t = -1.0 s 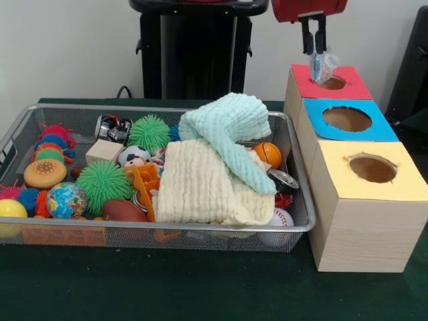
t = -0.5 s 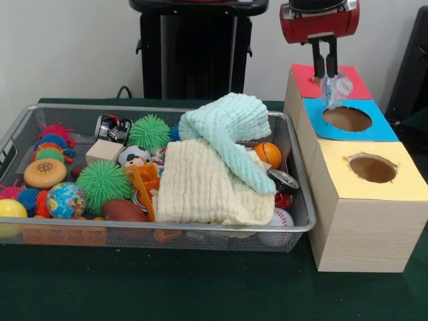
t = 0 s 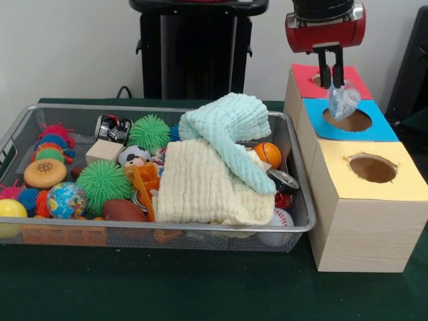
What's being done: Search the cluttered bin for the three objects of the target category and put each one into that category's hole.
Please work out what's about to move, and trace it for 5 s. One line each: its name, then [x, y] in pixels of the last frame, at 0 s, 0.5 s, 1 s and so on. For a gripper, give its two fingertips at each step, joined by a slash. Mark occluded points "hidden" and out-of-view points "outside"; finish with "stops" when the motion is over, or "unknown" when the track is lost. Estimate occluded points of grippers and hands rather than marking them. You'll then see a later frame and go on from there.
gripper: [330, 88]/[330, 88] [337, 91]/[337, 91] [337, 106]/[337, 106] [328, 111]/[328, 111] [315, 119]/[315, 119] [314, 129]/[285, 128] [296, 130]/[266, 128] [269, 128]/[269, 128] [276, 127]/[248, 125] [254, 128]/[224, 126] [213, 126]/[182, 122]

